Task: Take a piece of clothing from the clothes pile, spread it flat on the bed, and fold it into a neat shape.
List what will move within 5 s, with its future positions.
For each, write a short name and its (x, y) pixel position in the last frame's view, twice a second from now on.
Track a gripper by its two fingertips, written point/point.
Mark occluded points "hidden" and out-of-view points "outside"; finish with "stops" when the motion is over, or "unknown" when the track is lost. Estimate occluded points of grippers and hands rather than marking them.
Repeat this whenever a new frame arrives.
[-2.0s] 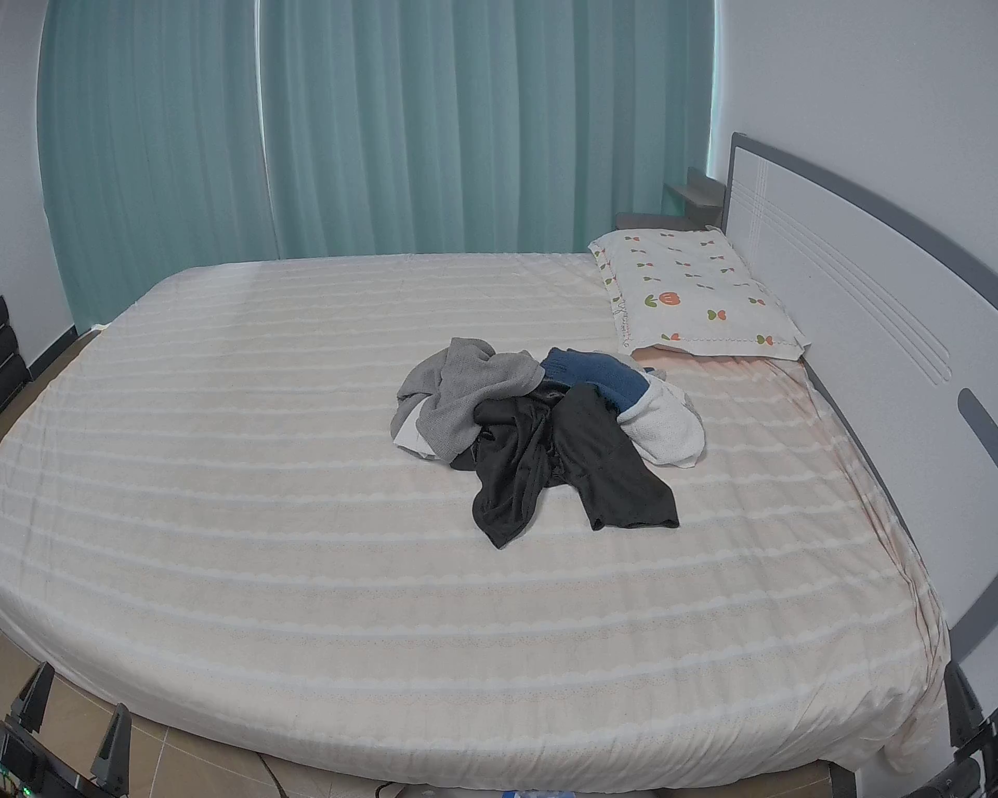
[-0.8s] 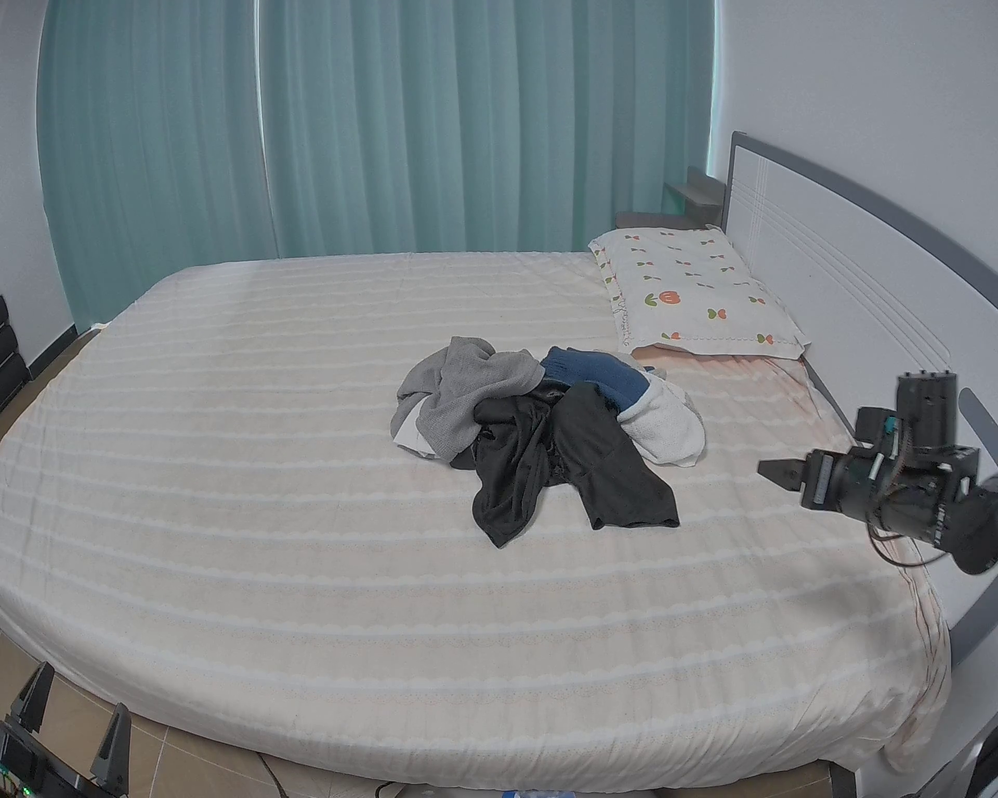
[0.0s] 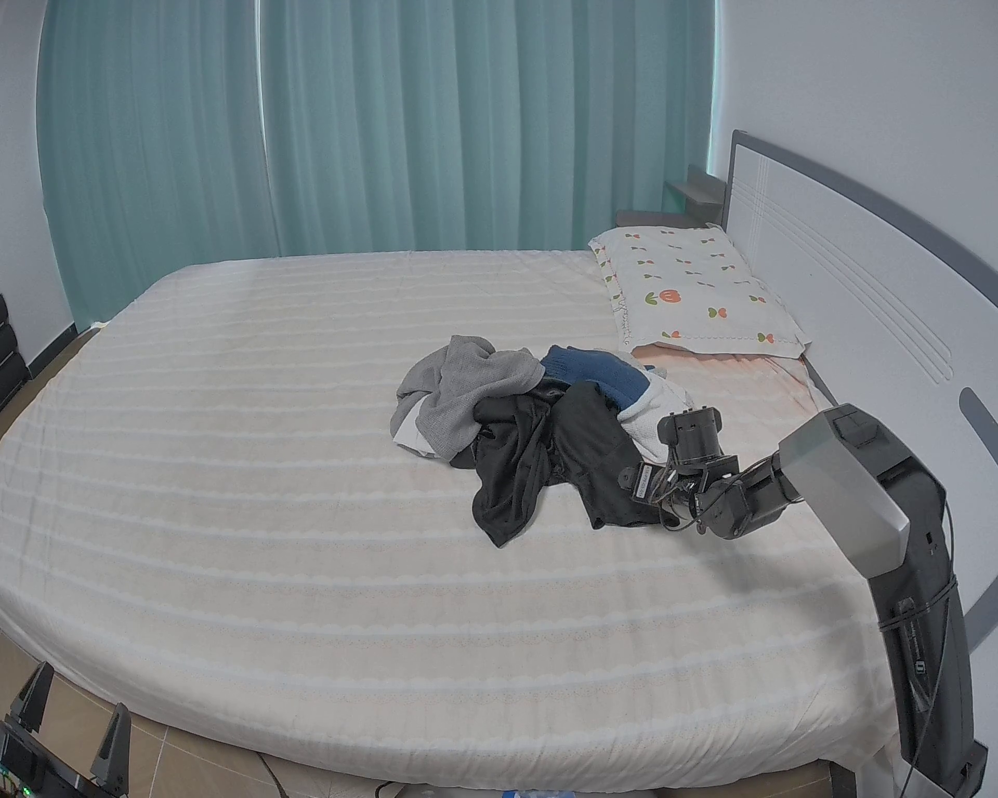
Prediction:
black T-shirt: (564, 457) (564, 457) (564, 457) (564, 463) (572, 478) (602, 504) (629, 521) (633, 522) (636, 525) stops
robot's left gripper: (52, 667)/(123, 707) (52, 667)/(123, 707) (52, 667)/(123, 707) (52, 667)/(123, 707) (5, 605)/(55, 636) (82, 524)/(151, 556) (255, 515)/(343, 553) (412, 524)/(499, 544) (450, 548)/(527, 560) (473, 540)/(543, 544) (501, 541)/(508, 541)
robot's right gripper: (626, 474)/(684, 489) (619, 488)/(675, 501) (628, 492)/(647, 497) (636, 510)/(640, 511) (654, 488)/(657, 490) (715, 423)/(718, 426) (722, 414)/(726, 416) (719, 411)/(723, 414) (722, 422)/(725, 424) (725, 414)/(728, 417) (723, 425)/(726, 428)

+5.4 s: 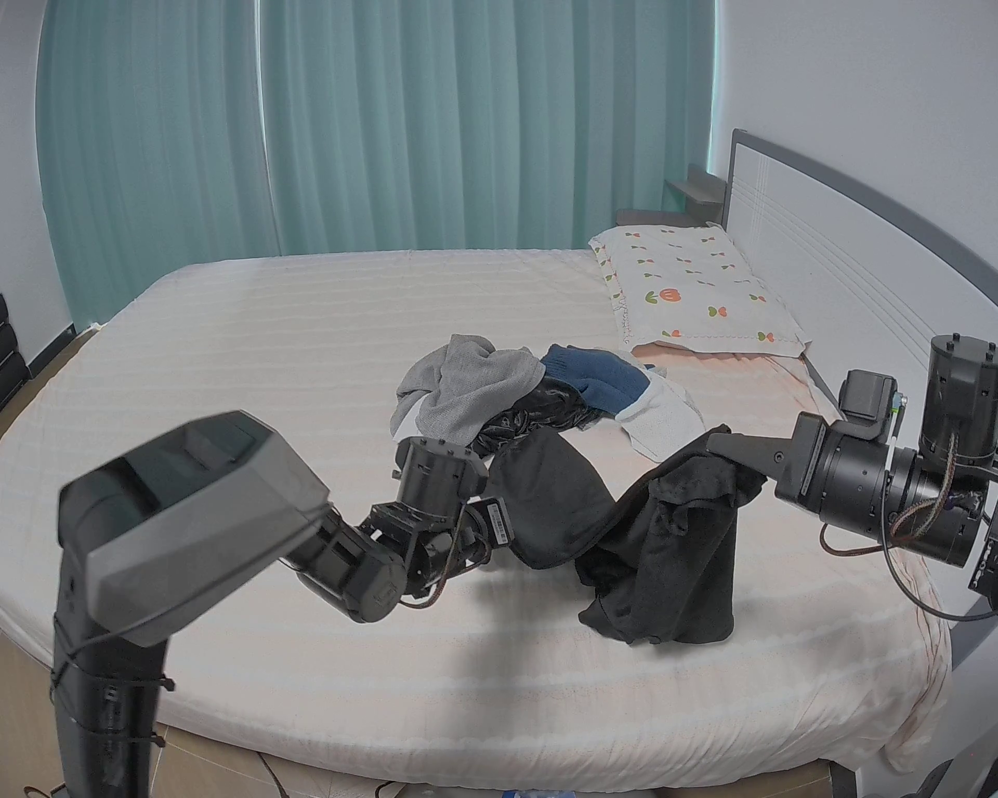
black T-shirt: (636, 531) (622, 525) (609, 523) (598, 531) (587, 538) (580, 541) (581, 538) (589, 534) (599, 531) (603, 539) (608, 542)
robot's left gripper: (479, 516)/(483, 515) (413, 463)/(417, 460) (376, 502)/(379, 499) (372, 536)/(375, 533) (377, 540)/(380, 537) (373, 540)/(376, 537) (374, 546)/(378, 543) (367, 536)/(370, 533) (365, 529)/(368, 525) stops
robot's right gripper: (717, 427)/(721, 429) (761, 334)/(764, 338) (749, 418)/(752, 421) (739, 444)/(741, 447) (739, 458)/(741, 461) (747, 455)/(750, 458) (750, 457)/(753, 460) (760, 446)/(763, 449) (771, 399)/(773, 402) (763, 404)/(765, 408) (768, 395)/(770, 399)

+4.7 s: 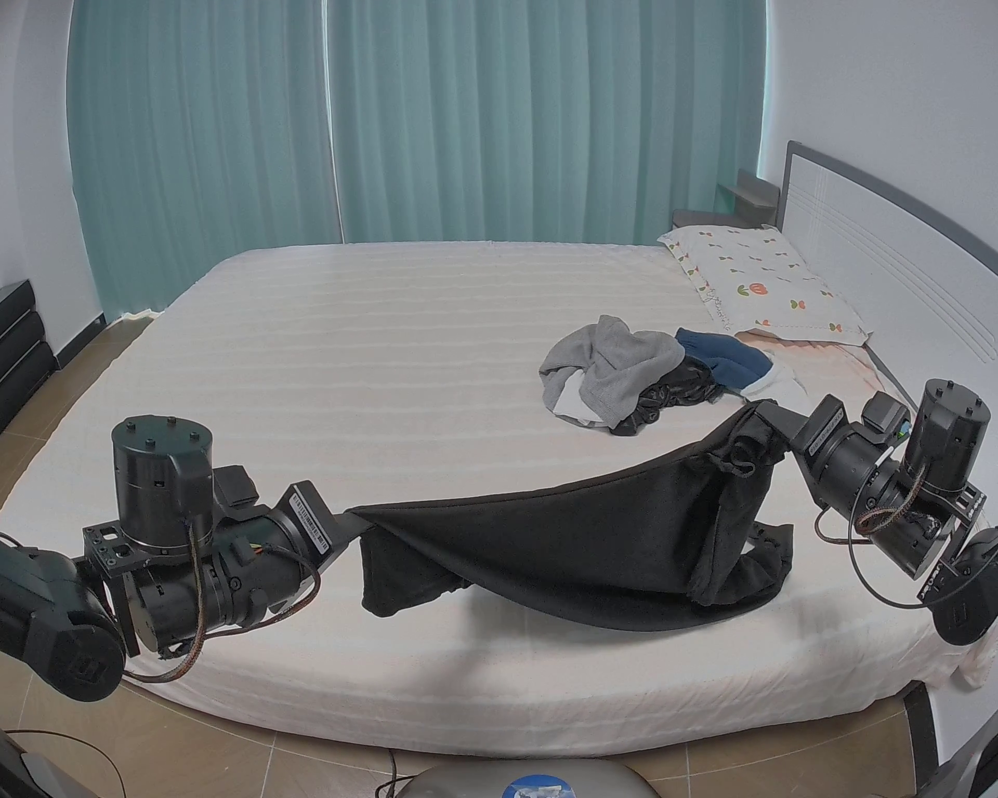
black T-shirt: (605, 542) (609, 542) (614, 542) (616, 545) (613, 542) (607, 510) (594, 437) (581, 395) (572, 441) (570, 503) (568, 554)
robot's left gripper: (364, 525)/(367, 522) (362, 522)/(365, 519) (363, 523)/(367, 520) (364, 523)/(367, 520) (364, 525)/(368, 521) (349, 512)/(353, 508) (295, 369)/(298, 363) (313, 294)/(316, 289) (363, 326)/(366, 322) (399, 389)/(402, 386) (397, 458)/(427, 427)
robot's right gripper: (766, 400)/(768, 404) (769, 392)/(771, 396) (769, 392)/(771, 396) (767, 395)/(769, 399) (767, 396)/(769, 400) (809, 353)/(810, 357) (908, 125)/(909, 131) (832, 115)/(834, 120) (771, 196)/(774, 200) (731, 282)/(734, 285) (693, 353)/(722, 378)

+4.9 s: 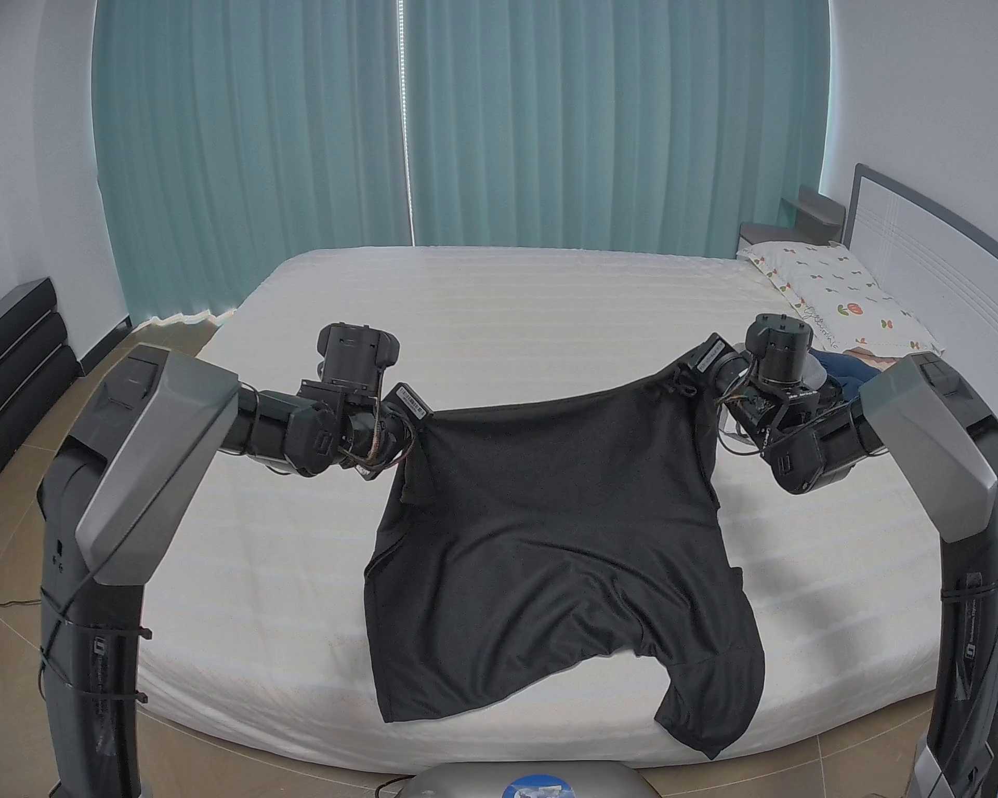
black T-shirt: (569, 550) (566, 569) (564, 577) (565, 576) (564, 574) (549, 584) (549, 603) (549, 614) (549, 614) (549, 610) (549, 601)
robot's left gripper: (407, 441)/(418, 429) (371, 520)/(419, 476) (361, 554)/(413, 510) (362, 575)/(410, 519) (372, 571)/(422, 514) (380, 566)/(430, 509) (382, 561)/(433, 511) (388, 548)/(438, 502) (394, 542)/(435, 507) (392, 503)/(394, 500) (343, 443)/(345, 440)
robot's right gripper: (706, 346)/(717, 356) (689, 402)/(736, 434) (709, 460)/(749, 501) (718, 472)/(744, 527) (717, 478)/(743, 533) (709, 482)/(737, 536) (703, 491)/(732, 545) (692, 506)/(719, 558) (680, 525)/(707, 578) stops

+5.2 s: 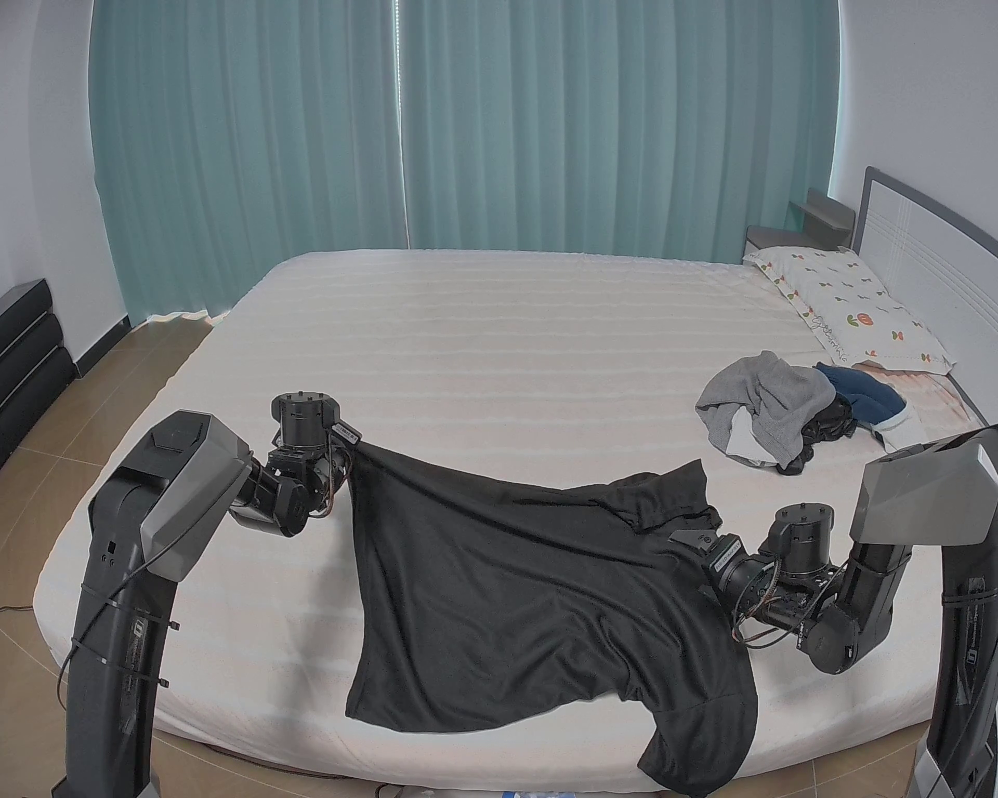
robot's left gripper: (337, 445)/(339, 442) (328, 481)/(356, 430) (326, 544)/(355, 488) (324, 550)/(352, 492) (323, 558)/(353, 499) stops
robot's right gripper: (676, 530)/(703, 581) (677, 529)/(704, 580) (674, 504)/(704, 555) (637, 474)/(679, 517) (635, 484)/(674, 511) (649, 449)/(652, 451) (642, 402)/(668, 421) (654, 420)/(700, 450) (693, 448)/(733, 482) (700, 470)/(713, 481) (724, 412)/(726, 414)

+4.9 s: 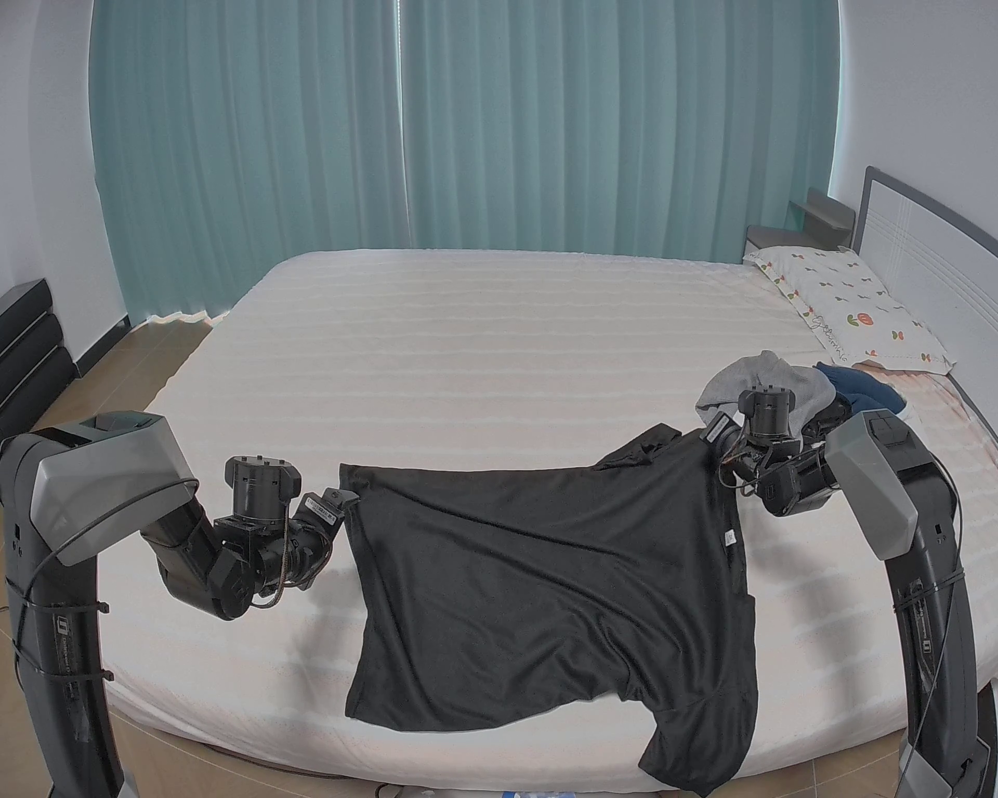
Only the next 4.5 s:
black T-shirt: (561, 586) (563, 586) (563, 586) (563, 580) (561, 560) (561, 556) (558, 557) (553, 559) (547, 560) (536, 560)
robot's left gripper: (325, 559)/(355, 501) (325, 559)/(355, 502) (326, 557)/(356, 500) (337, 595)/(372, 539) (346, 637)/(391, 586) (339, 666)/(397, 631) (362, 663)/(387, 651) (331, 660)/(334, 658) (253, 644)/(257, 643) (232, 636)/(235, 635)
robot's right gripper: (722, 422)/(724, 424) (709, 423)/(738, 447) (709, 452)/(751, 485) (718, 508)/(756, 549) (714, 518)/(744, 565) (715, 523)/(745, 571) (716, 522)/(746, 569) (715, 545)/(752, 583) (716, 574)/(759, 604) (712, 582)/(754, 612)

